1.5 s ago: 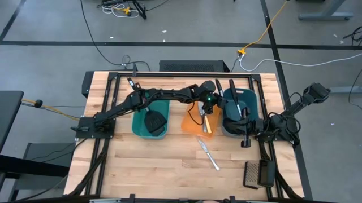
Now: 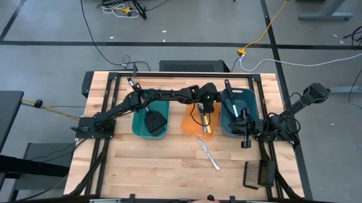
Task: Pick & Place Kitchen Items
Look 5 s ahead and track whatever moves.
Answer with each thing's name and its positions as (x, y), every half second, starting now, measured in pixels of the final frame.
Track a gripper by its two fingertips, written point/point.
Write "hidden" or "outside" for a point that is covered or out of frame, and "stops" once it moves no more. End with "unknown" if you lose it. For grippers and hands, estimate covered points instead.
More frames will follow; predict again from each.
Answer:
robot's left gripper: (223, 97)/(218, 97) (225, 103)/(221, 103) (212, 93)/(208, 95) (184, 81)/(183, 81) (158, 80)/(158, 80) (145, 89)/(145, 89) (145, 101)/(145, 101) (143, 106)/(143, 106) stops
robot's right gripper: (228, 126)/(228, 125) (228, 126)/(228, 125) (228, 126)/(228, 126) (228, 126)/(228, 125) (228, 125)/(228, 125) (229, 126)/(229, 126) (225, 126)/(225, 126) (224, 126)/(224, 125) (220, 124)/(220, 123) (203, 127)/(204, 123) (192, 130)/(194, 124)

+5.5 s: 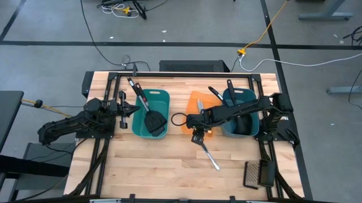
silver table knife: (208, 153) (208, 153) (208, 153) (208, 153) (208, 153) (208, 153) (208, 153) (208, 153) (208, 153) (206, 156) (203, 160)
robot's right gripper: (195, 134)/(197, 127) (195, 137)/(196, 131) (197, 137)/(199, 131) (196, 132)/(196, 130) (196, 133)/(196, 132) (195, 133)/(195, 131) (195, 143)/(196, 137) (205, 161)/(207, 157) (211, 164)/(215, 159) (212, 163)/(215, 158) (212, 163)/(212, 160)

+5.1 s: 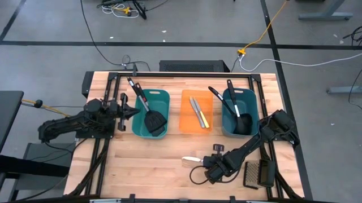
robot's left gripper: (141, 110)/(141, 111) (143, 121)/(143, 121) (156, 134)/(156, 134) (177, 155)/(177, 155) (182, 159)/(182, 159) (179, 158)/(179, 158) (183, 159)/(183, 159) stops
robot's right gripper: (211, 163)/(212, 160) (208, 162)/(208, 159) (208, 163)/(208, 160) (208, 163)/(208, 160) (208, 163)/(208, 160) (209, 164)/(209, 161) (209, 165)/(209, 162) (209, 165)/(209, 162) (210, 166)/(210, 163) (214, 171)/(215, 164) (216, 168)/(217, 162)

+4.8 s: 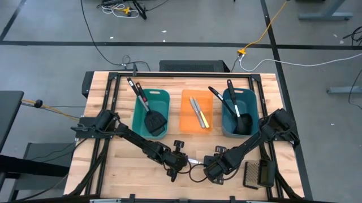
silver table knife: (198, 162) (199, 162) (199, 163) (199, 162) (199, 162) (198, 160) (192, 153) (189, 142) (198, 128) (215, 115) (233, 104)
robot's left gripper: (182, 160)/(182, 160) (182, 160)/(182, 160) (184, 162)/(184, 164) (188, 157)/(186, 165) (189, 154)/(186, 165) (170, 152)/(170, 153) (157, 141)/(157, 141) (147, 125)/(147, 125) (145, 121)/(145, 121) stops
robot's right gripper: (215, 170)/(216, 163) (216, 165)/(216, 162) (215, 164)/(216, 161) (215, 163)/(216, 160) (216, 164)/(216, 161) (215, 164)/(215, 161) (209, 159)/(210, 155) (204, 149)/(204, 146) (208, 138)/(208, 134) (220, 121)/(220, 117) (234, 111)/(235, 107)

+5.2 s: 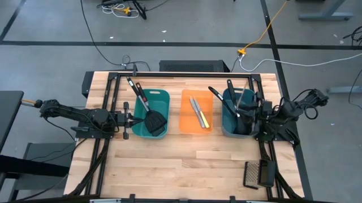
silver table knife: (240, 99) (224, 91) (202, 89) (193, 99) (194, 107) (195, 111) (194, 113) stops
robot's left gripper: (144, 120)/(144, 120) (144, 120)/(144, 120) (144, 120)/(144, 120) (144, 120)/(144, 120) (144, 120)/(144, 121) (144, 120)/(144, 121) (144, 120)/(144, 121) (143, 117)/(143, 118) (139, 111)/(139, 111) (140, 111)/(140, 111) (142, 116)/(142, 116)
robot's right gripper: (235, 110)/(235, 107) (226, 105)/(227, 102) (213, 101)/(215, 99) (201, 112)/(203, 111) (201, 121)/(203, 119) (201, 123)/(203, 122) (199, 123)/(203, 121) (197, 116)/(198, 113) (231, 109)/(231, 109) (237, 107)/(237, 107) (231, 117)/(231, 117)

